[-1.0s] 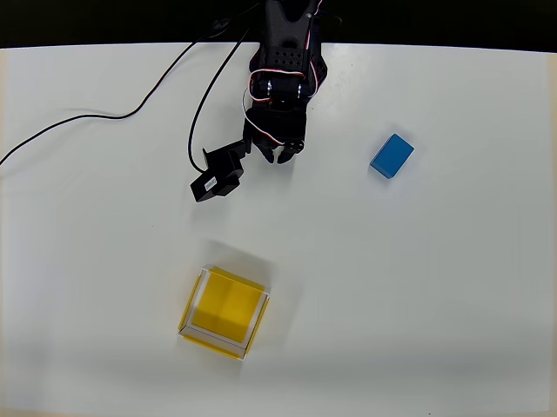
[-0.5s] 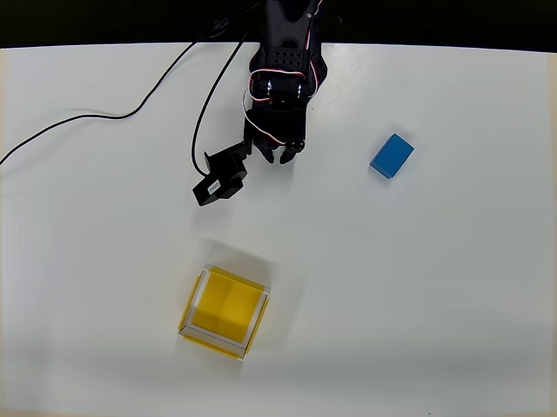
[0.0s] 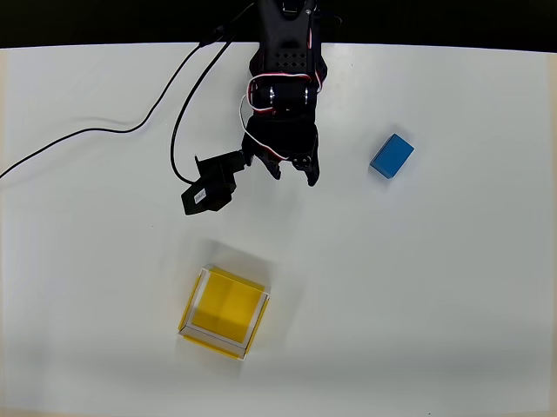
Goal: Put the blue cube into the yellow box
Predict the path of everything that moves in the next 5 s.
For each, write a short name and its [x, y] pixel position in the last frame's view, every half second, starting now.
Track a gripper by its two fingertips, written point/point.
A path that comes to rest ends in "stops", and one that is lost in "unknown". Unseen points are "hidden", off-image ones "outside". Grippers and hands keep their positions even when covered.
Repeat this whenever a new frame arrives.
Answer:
blue cube: [392, 156] [392, 156] [392, 156] [392, 156] [392, 156] [392, 156] [391, 158] [362, 200] [328, 253] [280, 295] [214, 325]
gripper: [280, 181]/[305, 186] [313, 202]/[356, 226] [360, 177]/[399, 207] [366, 142]/[409, 169] [367, 146]/[412, 169] [375, 150]/[416, 167] [378, 154]/[401, 160] [358, 174]/[380, 179] [317, 247]/[341, 253] [262, 307]/[289, 313] [202, 329]/[227, 338]

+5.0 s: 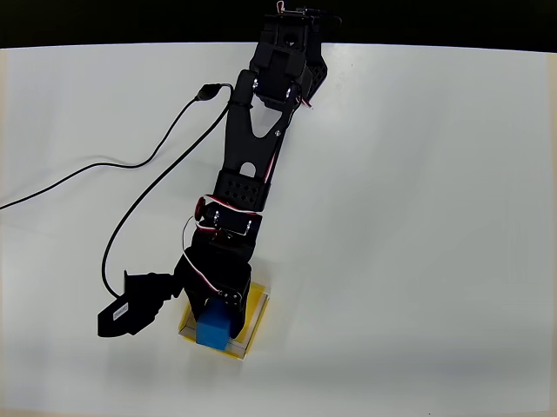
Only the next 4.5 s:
blue cube: [214, 325] [199, 325] [218, 305] stops
gripper: [202, 329]/[227, 338] [187, 327]/[210, 337] [202, 332]/[240, 346] [198, 350]/[237, 363] [227, 292]/[243, 296] [266, 231]/[266, 231] [268, 205]/[268, 205] [273, 162]/[273, 162] [274, 162]/[274, 162] unknown

